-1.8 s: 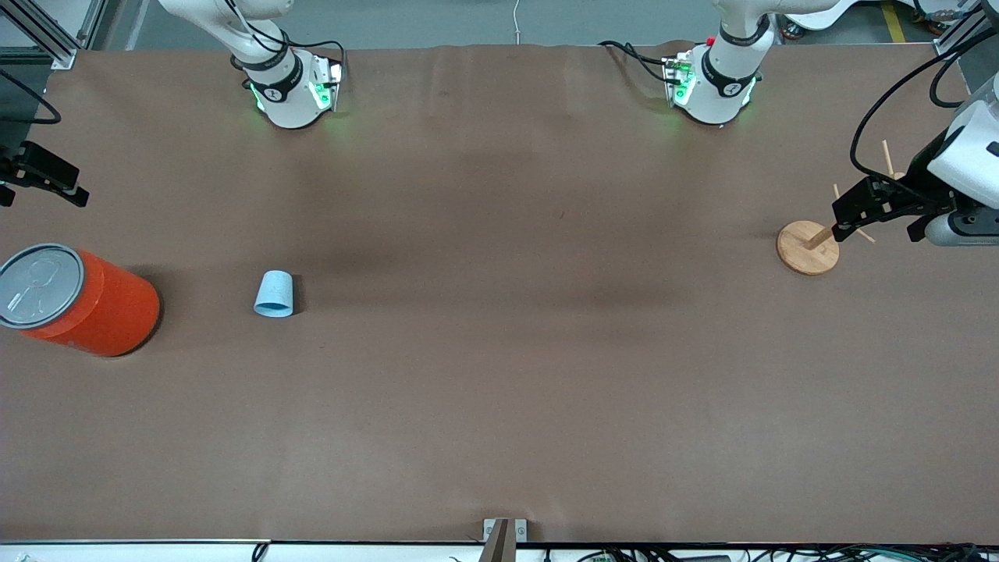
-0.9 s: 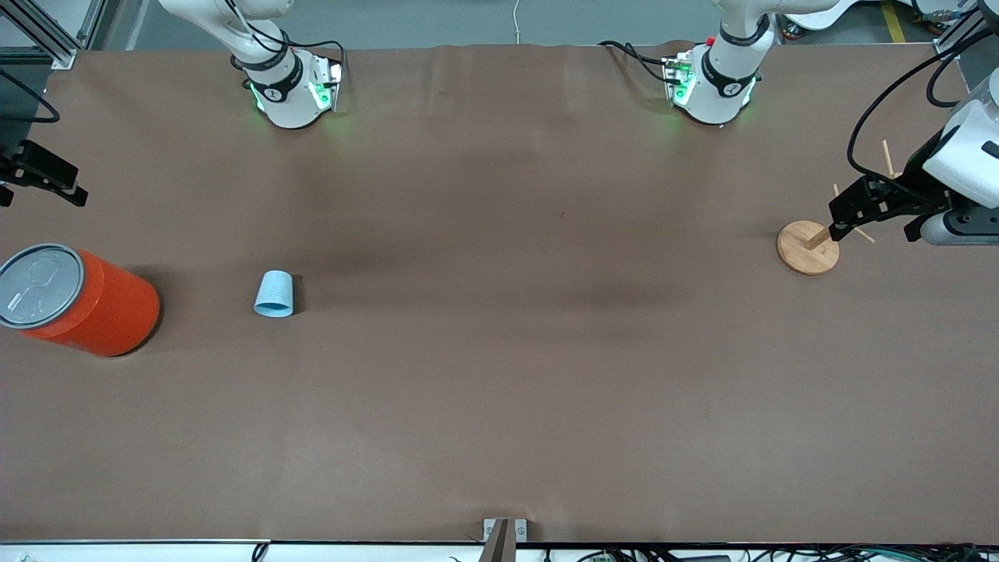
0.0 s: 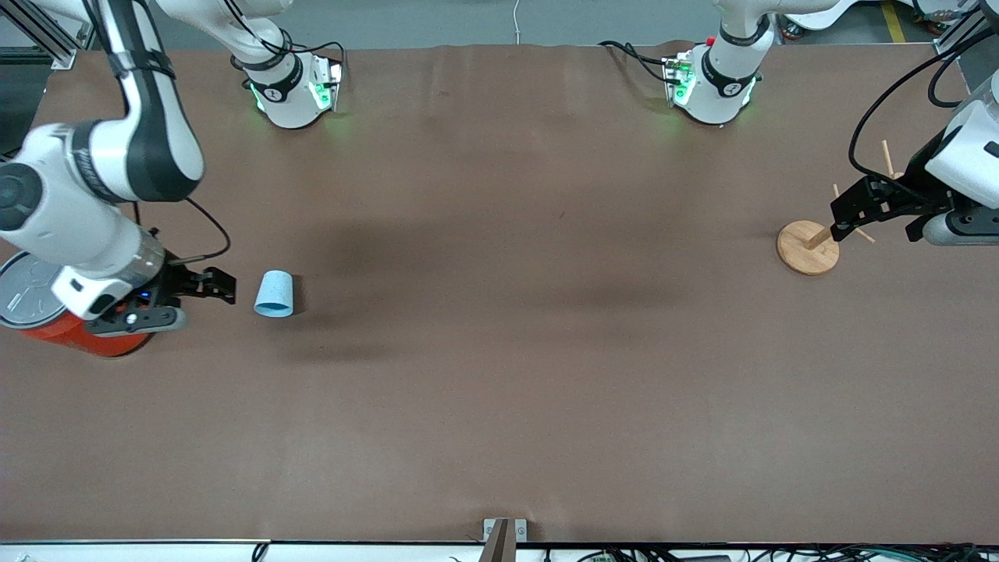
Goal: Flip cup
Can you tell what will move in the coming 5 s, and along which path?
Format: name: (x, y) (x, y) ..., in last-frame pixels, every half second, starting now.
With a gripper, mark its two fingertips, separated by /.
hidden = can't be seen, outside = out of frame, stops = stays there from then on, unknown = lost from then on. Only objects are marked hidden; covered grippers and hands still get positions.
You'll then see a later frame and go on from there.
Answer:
light blue cup: (275, 293) (275, 293) (275, 293) (275, 294) (275, 295) (271, 294) (276, 298) (357, 293) (444, 287) (499, 282) (503, 281)
robot's right gripper: (179, 305)/(229, 299) (226, 304)/(271, 297) (238, 298)/(280, 289) (246, 298)/(286, 290) (251, 303)/(289, 295) (256, 301)/(285, 295) (258, 305)/(288, 296) (320, 308)/(354, 296) (434, 292)/(466, 284) (467, 297)/(497, 285) (493, 293)/(512, 272)

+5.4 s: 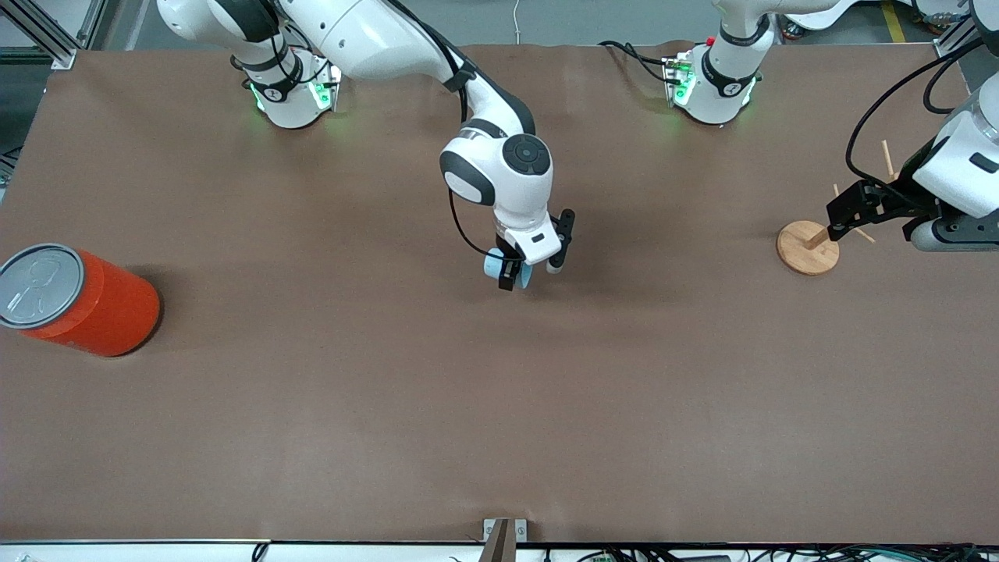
light blue cup: (507, 269) (528, 261) (529, 263) (531, 266) (531, 266) (531, 262) (532, 256) (532, 247) (532, 238) stops
robot's left gripper: (833, 235)/(902, 236) (834, 235)/(903, 236) (834, 235)/(903, 236) (812, 240)/(876, 242) (731, 251)/(777, 256) (668, 275)/(701, 282) (588, 286)/(610, 294) (529, 277)/(549, 282) (540, 263)/(559, 268) (531, 237)/(550, 239) (533, 231)/(551, 231)
robot's right gripper: (508, 286)/(516, 260) (533, 275)/(533, 250) (534, 281)/(533, 249) (527, 279)/(529, 243) (401, 289)/(424, 247) (191, 270)/(236, 238) (97, 229)/(158, 221) (41, 221)/(102, 230) (16, 203)/(79, 211) outside/(56, 205) outside/(58, 203)

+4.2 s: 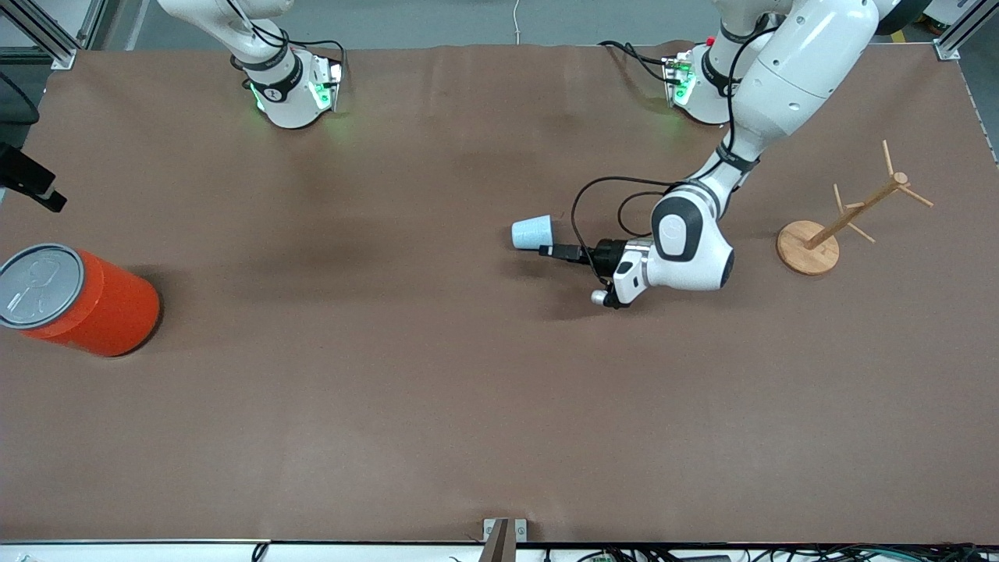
light blue cup: (532, 234) (532, 235) (532, 235) (576, 259) (642, 295) (709, 330) (748, 351) stops
robot's left gripper: (539, 251)/(558, 255) (533, 231)/(552, 233) (532, 231)/(548, 230) (534, 231)/(537, 230) (584, 266)/(585, 267) (693, 319)/(694, 319) (752, 354)/(754, 354) (737, 355)/(739, 355) (732, 355)/(750, 355) (739, 362)/(789, 364) (779, 314)/(839, 315)

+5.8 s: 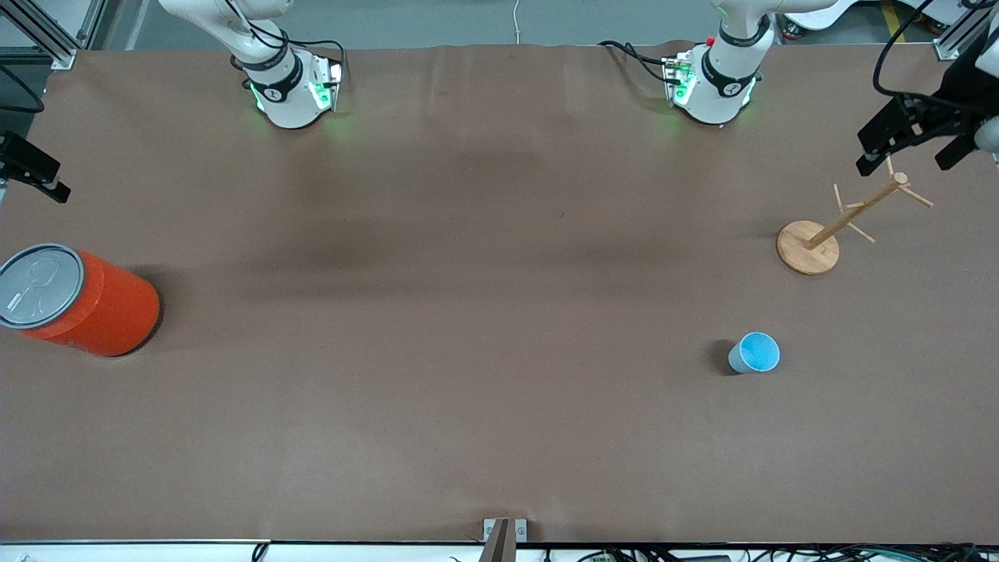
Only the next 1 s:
robot's left gripper: (863, 176)/(935, 171) (873, 185)/(945, 183) (874, 187)/(946, 189)

